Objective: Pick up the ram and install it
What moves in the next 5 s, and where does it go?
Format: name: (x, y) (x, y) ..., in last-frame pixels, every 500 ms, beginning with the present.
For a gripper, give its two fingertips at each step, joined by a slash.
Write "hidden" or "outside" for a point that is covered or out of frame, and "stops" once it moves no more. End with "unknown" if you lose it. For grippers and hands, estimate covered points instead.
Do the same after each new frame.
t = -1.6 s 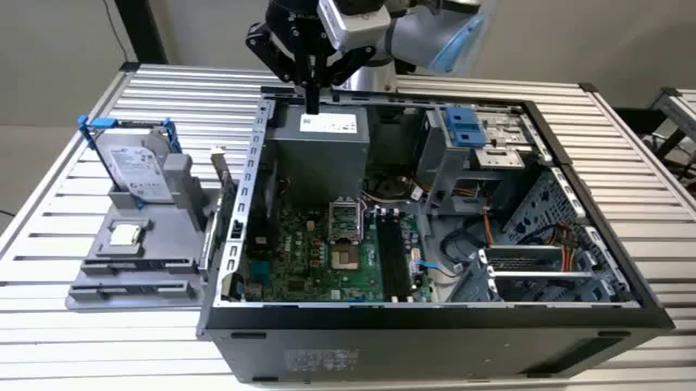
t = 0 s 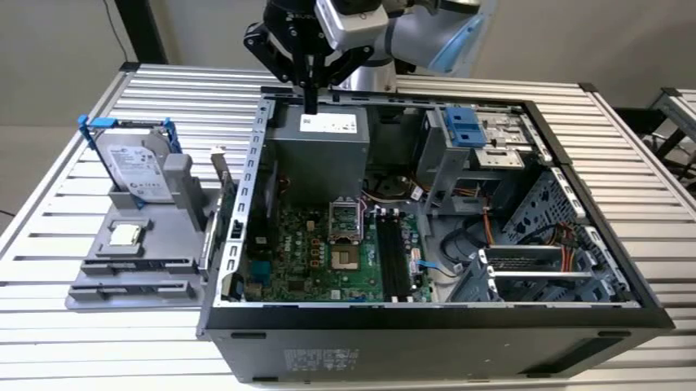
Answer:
gripper: (312, 109)/(312, 109) (310, 109)/(310, 109) (308, 109)/(308, 109) (304, 109)/(304, 109) (300, 109)/(300, 109) (296, 108)/(296, 108) (291, 108)/(291, 108) (286, 108)/(286, 108) (282, 108)/(282, 108) (275, 108)/(275, 108) (270, 107)/(270, 107)

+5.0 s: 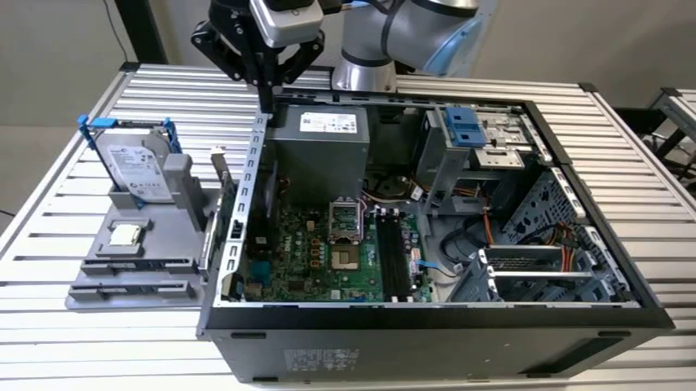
gripper: (270, 107)/(270, 107) (264, 107)/(264, 107) (259, 107)/(259, 107) (253, 107)/(253, 107) (247, 107)/(247, 107) (241, 106)/(241, 106) (235, 106)/(235, 106) (228, 106)/(228, 106) (222, 106)/(222, 106) (216, 105)/(216, 105) (210, 105)/(210, 105)

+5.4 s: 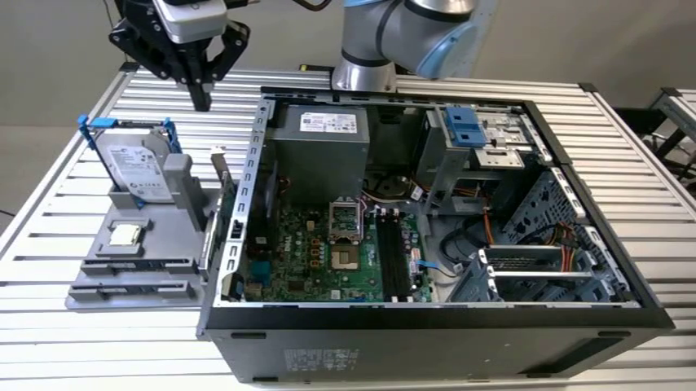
gripper: (205, 105)/(205, 105) (198, 105)/(198, 105) (191, 104)/(191, 104) (184, 104)/(184, 104) (177, 104)/(177, 104) (169, 104)/(169, 104) (162, 103)/(162, 103) (154, 103)/(154, 103) (146, 103)/(146, 103) (138, 103)/(138, 103) (130, 102)/(130, 102)

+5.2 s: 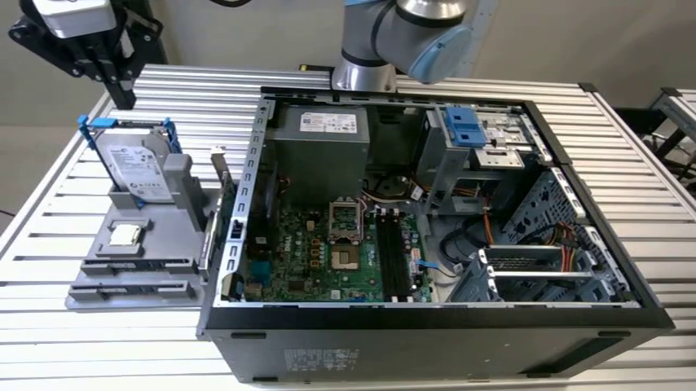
gripper: (128, 102)/(128, 102) (122, 102)/(122, 102) (119, 102)/(119, 102) (113, 102)/(113, 102) (105, 102)/(105, 102) (97, 102)/(97, 102) (89, 102)/(89, 102) (84, 101)/(84, 101) (84, 102)/(84, 102) (82, 104)/(82, 104) (79, 109)/(79, 109)

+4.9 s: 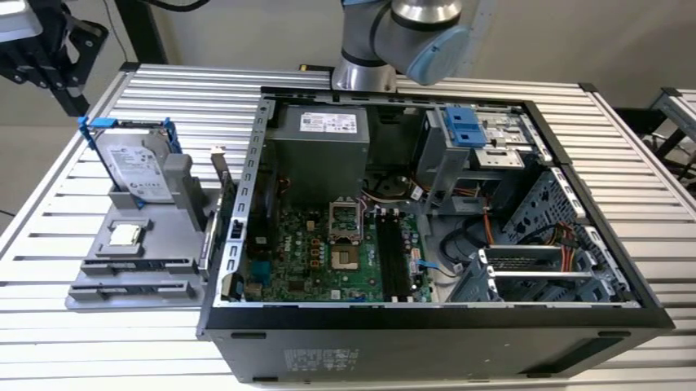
gripper: (80, 108)/(80, 108) (77, 113)/(77, 113) (74, 117)/(74, 117) (72, 121)/(72, 121) (70, 124)/(70, 124) (67, 127)/(67, 127) (64, 132)/(64, 132) (62, 136)/(62, 136) (59, 141)/(59, 141) (56, 145)/(56, 145) (54, 150)/(54, 150)

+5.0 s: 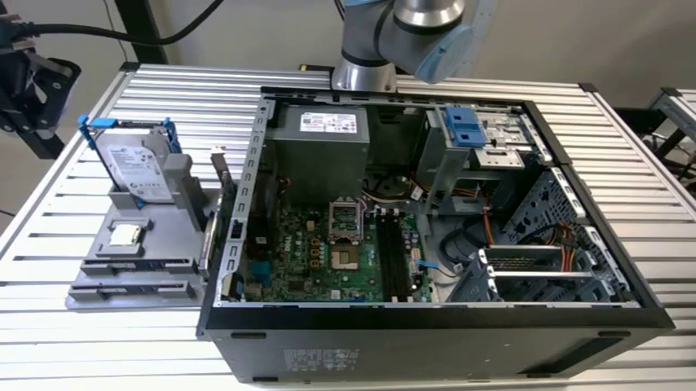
gripper: (54, 150)/(54, 150) (51, 154)/(51, 154) (48, 159)/(48, 159) (45, 164)/(45, 164) (42, 169)/(42, 169) stops

